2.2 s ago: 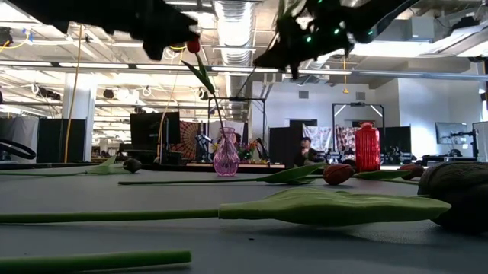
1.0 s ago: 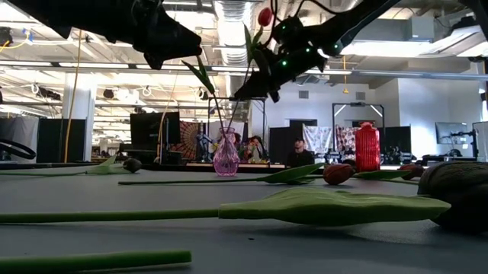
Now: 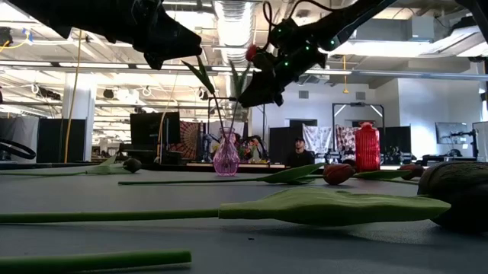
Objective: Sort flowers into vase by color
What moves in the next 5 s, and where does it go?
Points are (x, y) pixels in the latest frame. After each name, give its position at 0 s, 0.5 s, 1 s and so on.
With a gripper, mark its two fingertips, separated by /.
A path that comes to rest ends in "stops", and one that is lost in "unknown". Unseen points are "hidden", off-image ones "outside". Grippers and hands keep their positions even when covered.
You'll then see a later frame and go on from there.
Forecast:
red tulip: hidden hidden hidden hidden hidden hidden hidden (451, 178) (432, 169) (385, 93) (320, 38)
robot's left gripper: (201, 51)/(200, 42) (200, 52)/(198, 43) (198, 55)/(196, 46) (210, 55)/(207, 44) (269, 82)/(269, 77) (270, 90)/(268, 88) (269, 92)/(267, 90) (266, 95)/(264, 93) (267, 94)/(264, 92) (269, 88)/(267, 85) (238, 35)/(235, 25)
robot's right gripper: (240, 100)/(243, 105) (265, 100)/(269, 108) (306, 69)/(306, 79) (380, 70)/(376, 81) (428, 109)/(436, 114) (459, 151)/(475, 152) (486, 180)/outside outside (456, 174)/(458, 173) (386, 91)/(387, 91) outside

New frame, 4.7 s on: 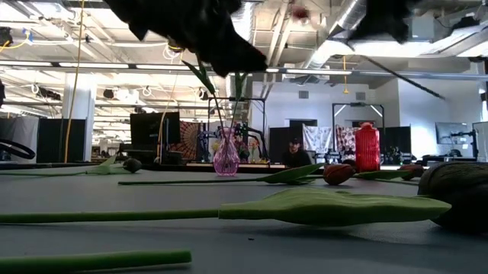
red tulip: (210, 95) (210, 95) (210, 95) (210, 95) (210, 95) (210, 95) (210, 95) (214, 93) (220, 91) stops
red tulip: (360, 52) (293, 29) (247, 25) (238, 47) (237, 61) (235, 72) (234, 84) (235, 92) (239, 94) stops
robot's left gripper: (266, 68)/(264, 61) (223, 28)/(220, 17) (210, 37)/(206, 26) (210, 37)/(206, 27) (210, 39)/(207, 29) (210, 39)/(207, 29) (207, 47)/(204, 37) (199, 64)/(195, 56) (198, 66)/(194, 58) (198, 67)/(194, 59) (219, 80)/(214, 71)
robot's right gripper: (344, 43)/(344, 44) outside (246, 30)/(246, 30) (241, 46)/(241, 47) (237, 55)/(238, 55) (236, 60)/(236, 62) (235, 72)/(237, 76) (226, 78)/(227, 90) (242, 72)/(245, 81) (264, 81)/(267, 90) (331, 72)/(332, 85)

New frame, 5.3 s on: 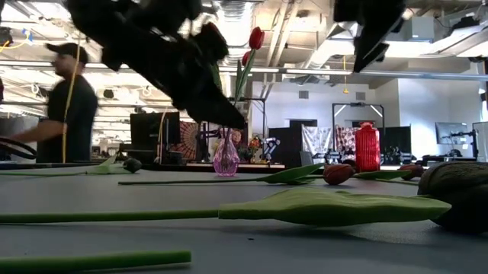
dusty pink tulip: (258, 178) (258, 178) (258, 173) (251, 129) (227, 27) (233, 13) (239, 8) (239, 8) (241, 8) (256, 14) (289, 29)
robot's left gripper: (243, 126)/(242, 122) (245, 181)/(246, 183) (244, 187)/(244, 187) (252, 136)/(252, 136) (238, 19)/(238, 19) outside outside outside outside outside (236, 31)/(236, 25)
robot's right gripper: (357, 61)/(356, 73) (380, 61)/(376, 71) (376, 74)/(372, 81) (379, 47)/(375, 56) (387, 20)/(378, 31) (288, 5)/(284, 19) outside/(248, 13) outside/(241, 0) outside/(242, 2) (255, 16)/(255, 17) (311, 48)/(311, 48)

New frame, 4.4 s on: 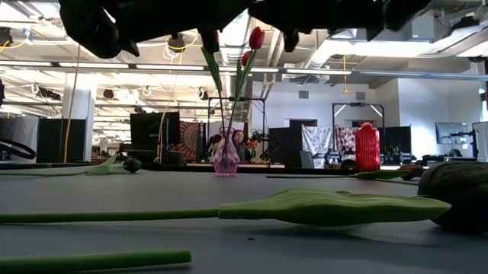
dusty pink tulip: (252, 12) (285, 27) (318, 42) (352, 57) (354, 81) (356, 99) stops
robot's left gripper: outside (239, 27)/(240, 20) (230, 42)/(231, 36) (230, 44)/(231, 38) (229, 46)/(230, 40) (226, 57)/(227, 52) (244, 65)/(245, 60) (318, 126)/(326, 129) (326, 164)/(336, 167) (307, 177)/(315, 179) (316, 180)/(316, 180)
robot's right gripper: (250, 13)/(250, 13) (303, 47)/(303, 47) (344, 56)/(344, 57) (353, 65)/(353, 65) (357, 89)/(357, 89) (361, 99)/(363, 99) (377, 99)/(379, 99) (380, 87)/(381, 89) (385, 76)/(385, 79) (385, 71)/(385, 74) (383, 70)/(383, 73)

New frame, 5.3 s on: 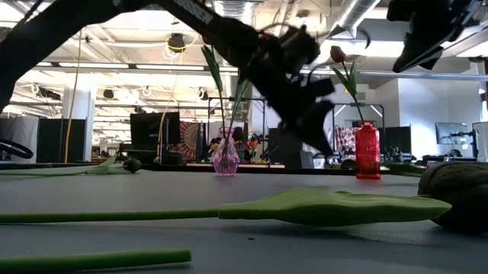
dusty pink tulip: (370, 162) (366, 134) (349, 98) (327, 112) (326, 176) (326, 177) (326, 177) (327, 172) (332, 157) (335, 111) (322, 24)
robot's left gripper: (330, 156)/(330, 156) (326, 120)/(326, 120) (321, 78)/(321, 78) (287, 43)/(287, 43) (280, 80)/(280, 80) (270, 158)/(277, 161) (245, 181)/(249, 184) (246, 183)/(246, 183) (258, 146)/(258, 146) (259, 103)/(259, 103) (241, 46)/(241, 46)
robot's right gripper: (396, 69)/(395, 73) (415, 91)/(414, 94) (394, 79)/(393, 82) (385, 49)/(383, 52) (367, 59)/(366, 62) (363, 76)/(362, 78) (364, 82)/(364, 84) (365, 81)/(365, 83) (392, 80)/(390, 84) (457, 77)/(452, 82) (412, 109)/(410, 114)

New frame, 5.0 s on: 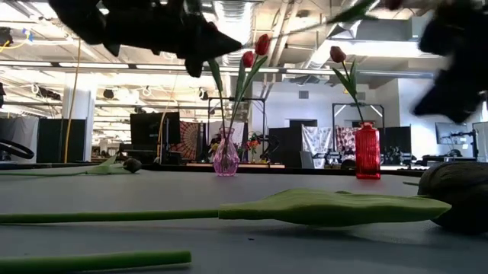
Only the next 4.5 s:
dusty pink tulip: (322, 24) (329, 23) (325, 88) (320, 154) (319, 180) (319, 180) (322, 181) (317, 153) (286, 105) (267, 84)
robot's left gripper: (241, 46)/(241, 46) (237, 0)/(237, 0) (238, 35)/(238, 35) (232, 74)/(232, 70) (244, 97)/(244, 88) (250, 99)/(251, 90) (246, 107)/(247, 99) (245, 110)/(245, 102) (246, 104)/(247, 87) (247, 96)/(247, 79)
robot's right gripper: (412, 109)/(410, 114) (320, 41)/(319, 45) (326, 49)/(322, 60) (333, 102)/(336, 113) (339, 92)/(332, 95) (323, 152)/(312, 146) (329, 189)/(317, 184) (324, 155)/(324, 155) (287, 97)/(287, 97) (271, 82)/(271, 82)

